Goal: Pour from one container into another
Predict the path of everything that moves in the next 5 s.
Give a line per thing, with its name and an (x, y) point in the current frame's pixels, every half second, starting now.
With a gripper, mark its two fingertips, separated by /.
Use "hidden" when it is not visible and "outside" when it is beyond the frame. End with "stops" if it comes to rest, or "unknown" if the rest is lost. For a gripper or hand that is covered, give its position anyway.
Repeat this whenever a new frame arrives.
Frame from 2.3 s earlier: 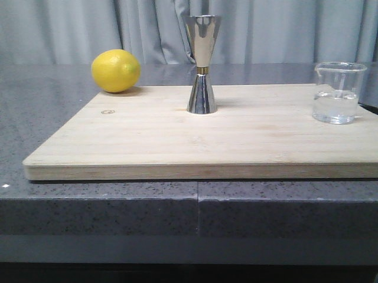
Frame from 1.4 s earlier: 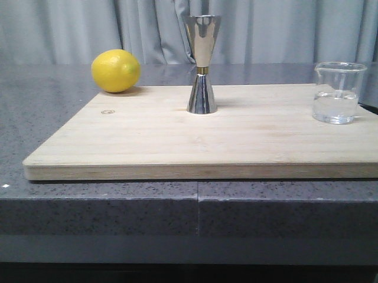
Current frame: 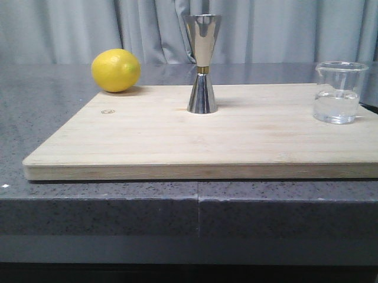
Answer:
robot's left gripper: outside outside outside (57, 2)/(97, 0) (136, 47)/(173, 52) (182, 73)/(218, 75) (208, 71)/(242, 73) (200, 69)/(226, 70) (203, 79)/(223, 80) (208, 77)/(221, 78) (210, 75)/(220, 76)

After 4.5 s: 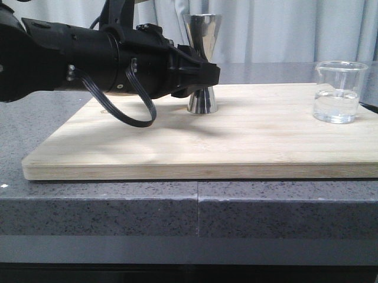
steel double-cone jigger: (203, 64) (204, 64) (211, 49) (216, 43) (220, 44) (221, 42) (223, 42) (223, 42) (223, 42) (223, 42) (229, 48)
small clear glass beaker: (338, 93) (338, 93) (338, 93) (338, 93) (338, 93) (338, 93) (338, 93) (338, 93) (337, 92) (336, 91) (337, 76)
robot's left gripper: (208, 77)/(221, 78) (210, 75)/(220, 76) (217, 66)/(226, 66) (224, 49)/(233, 48) (227, 51)/(236, 50) (228, 49)/(237, 48) (229, 49)/(237, 48) (229, 49)/(238, 48) (229, 49)/(238, 48) (229, 49)/(238, 48) (236, 58)/(244, 58)
robot's right gripper: outside outside (362, 94)/outside (327, 100)/(367, 96) (329, 96)/(368, 89) (329, 96)/(368, 91) (316, 91)/(353, 86) (310, 96)/(347, 92) (314, 96)/(343, 93) (315, 95)/(342, 92) (315, 77)/(343, 74)

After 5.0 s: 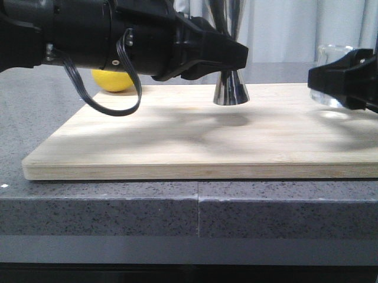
steel double-cone jigger: (229, 48) (234, 57) (240, 69) (247, 74) (250, 74) stops
robot's left gripper: (236, 58)/(244, 58) (241, 69)/(250, 70) (247, 84)/(254, 86) (255, 83)/(263, 84) (255, 88)/(263, 90) stops
robot's right gripper: (315, 77)/(343, 74) outside outside outside outside outside outside outside outside outside outside

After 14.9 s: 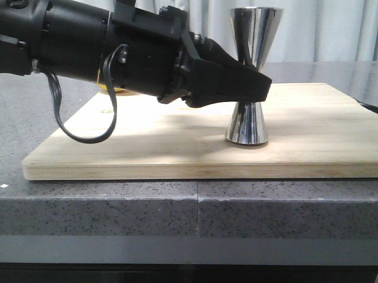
steel double-cone jigger: (252, 75) (252, 75) (251, 74) (251, 72) (238, 65) (235, 64) (235, 64) (235, 64) (236, 55) (237, 43) (191, 39)
small clear glass beaker: hidden hidden hidden (308, 1) (297, 37) (295, 64) (292, 73) stops
robot's left gripper: (258, 87)/(265, 89) (258, 87)/(265, 89) (260, 85)/(267, 87) (260, 85)/(267, 87) (242, 77)/(249, 79) (240, 77)/(247, 78) (241, 77)/(247, 78) (241, 77)/(247, 78) (241, 77)/(247, 78) (244, 53)/(250, 53) (189, 45)/(194, 45)
robot's right gripper: outside outside outside outside (284, 43)/(303, 35) (278, 70)/(295, 66) (277, 80)/(293, 75) (276, 81)/(291, 75) (274, 70)/(300, 63) outside outside

